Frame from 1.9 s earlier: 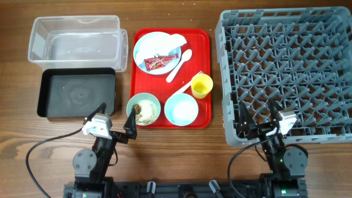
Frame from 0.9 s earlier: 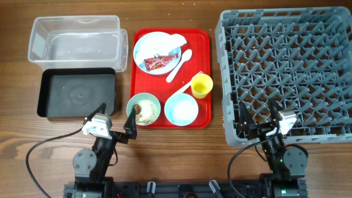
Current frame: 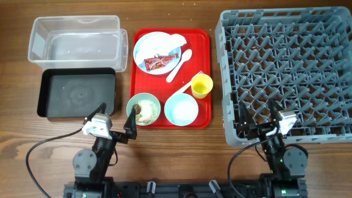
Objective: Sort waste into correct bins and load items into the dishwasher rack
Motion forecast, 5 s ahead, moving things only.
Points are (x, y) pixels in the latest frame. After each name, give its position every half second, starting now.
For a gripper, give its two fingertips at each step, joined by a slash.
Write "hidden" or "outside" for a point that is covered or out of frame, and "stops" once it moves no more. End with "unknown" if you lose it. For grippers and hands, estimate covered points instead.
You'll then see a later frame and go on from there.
red wrapper: (161, 62) (161, 62) (161, 62) (161, 62) (159, 60) (115, 38) (89, 38) (89, 42) stops
crumpled white napkin: (149, 52) (149, 52) (149, 52) hidden hidden (74, 10) (80, 43) (82, 54) stops
crumpled white napkin: (172, 43) (172, 43) (172, 43) (172, 43) (172, 41) (172, 46) (171, 51) (172, 49) (111, 12) (103, 39) (105, 48)
robot's left gripper: (105, 104)/(133, 109) (110, 99)/(138, 109) (132, 49)/(155, 59) (149, 40)/(169, 54) (156, 58)/(159, 60) (121, 21)/(121, 21) (80, 39)/(104, 31) (156, 49)/(175, 58) (134, 22)/(134, 22) (79, 43)/(104, 38) (127, 90)/(156, 83)
robot's right gripper: (243, 104)/(269, 99) (240, 105)/(270, 90) (235, 80)/(262, 71) (232, 85)/(257, 79) stops

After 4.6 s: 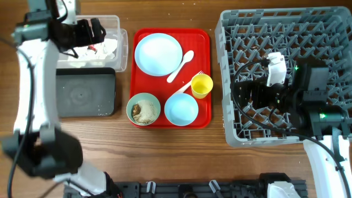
green bowl: (144, 109) (144, 109) (144, 109) (144, 109) (142, 107) (113, 94) (82, 81) (81, 74) (85, 78) (122, 85) (135, 90)
rice and food scraps: (144, 112) (144, 112) (144, 112) (144, 112) (143, 110) (113, 96) (76, 90) (79, 93) stops
robot's left gripper: (80, 39)/(106, 33) (146, 98)/(171, 93) (155, 106)/(165, 103) (150, 97)/(163, 92) (154, 100)/(157, 99) (144, 83)/(144, 83) (83, 70)/(83, 70) (71, 65)/(71, 65) (73, 67)/(73, 67) (117, 76)/(117, 76) (156, 95)/(156, 95)

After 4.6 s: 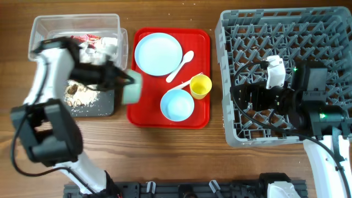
green bowl: (131, 87) (136, 91) (141, 95) (145, 98) stops
yellow cup: (201, 86) (201, 86) (201, 86) (201, 86) (200, 82) (200, 78) (203, 78) (206, 79) (206, 78) (206, 77) (220, 86)
robot's left gripper: (132, 81)/(132, 81) (157, 99)/(162, 99) (171, 75)/(188, 77) (189, 81)/(195, 83) (183, 77)/(183, 77) (190, 78)/(190, 78) (198, 82)/(198, 82) (202, 83)/(202, 83) (202, 82)/(202, 82) (202, 82)/(202, 82) (201, 84)/(203, 79)
robot's right gripper: (231, 89)/(256, 84) (231, 90)/(256, 85) (231, 90)/(256, 85) (231, 90)/(256, 85) (229, 89)/(253, 85) (213, 83)/(220, 72) (205, 90)/(209, 78) (205, 87)/(208, 76) (205, 88)/(208, 76) (200, 89)/(204, 79) (201, 85)/(205, 76)

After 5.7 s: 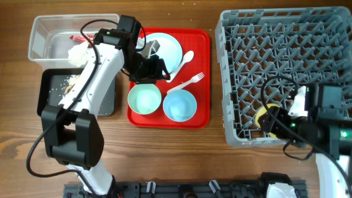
light blue bowl: (180, 106) (180, 106) (180, 106) (180, 106) (180, 106) (220, 54) (253, 14) (254, 24) (249, 31) (238, 42) (236, 45)
yellow cup: (268, 119) (251, 120) (249, 126) stops
robot's left gripper: (157, 81)/(170, 79) (152, 81)/(165, 79) (151, 81)/(166, 79) (119, 64)/(134, 59) (103, 64)/(129, 55) stops
robot's right gripper: (260, 119)/(278, 128) (243, 120)/(262, 124) (239, 117)/(263, 123) (186, 96)/(204, 94) (193, 109)/(199, 109) (214, 84)/(215, 84) (269, 9)/(270, 9) (265, 18)/(265, 18) (259, 21)/(262, 20) (228, 28)/(237, 20) (169, 70)/(184, 65)

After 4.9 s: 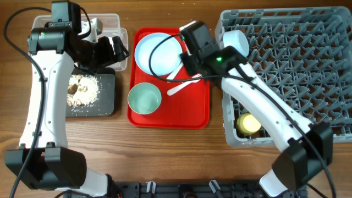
green bowl: (145, 98) (145, 99) (169, 95) (257, 70) (262, 68) (259, 67) (256, 67) (245, 79) hidden (242, 81) (242, 81)
robot's right gripper: (182, 61)/(198, 54) (156, 103)/(164, 103) (171, 97)/(171, 97) (286, 73)/(286, 73) (279, 65)/(279, 65) (275, 63)/(275, 63) (265, 64)/(268, 62) (240, 73)/(257, 61) (181, 61)/(198, 56) (168, 63)/(178, 66) (173, 67)/(178, 69)

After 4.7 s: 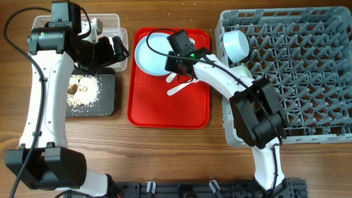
light blue plate: (158, 54) (152, 63) (163, 73) (163, 73) (163, 73) (161, 73) (159, 76) (158, 79) (179, 44) (269, 16) (278, 23)
white plastic spoon: (180, 66) (179, 67) (191, 74) stops
white plastic fork: (186, 84) (186, 84) (194, 91) stops
robot's right gripper: (169, 64)/(178, 67) (176, 70)/(178, 70) (184, 75)/(196, 74) (180, 77)/(189, 77) (180, 77)/(188, 78) (180, 78)/(187, 79) (183, 79)/(183, 79) (182, 80)/(182, 80) (209, 46)/(210, 46) (298, 30)/(298, 30) (296, 24)/(297, 24)

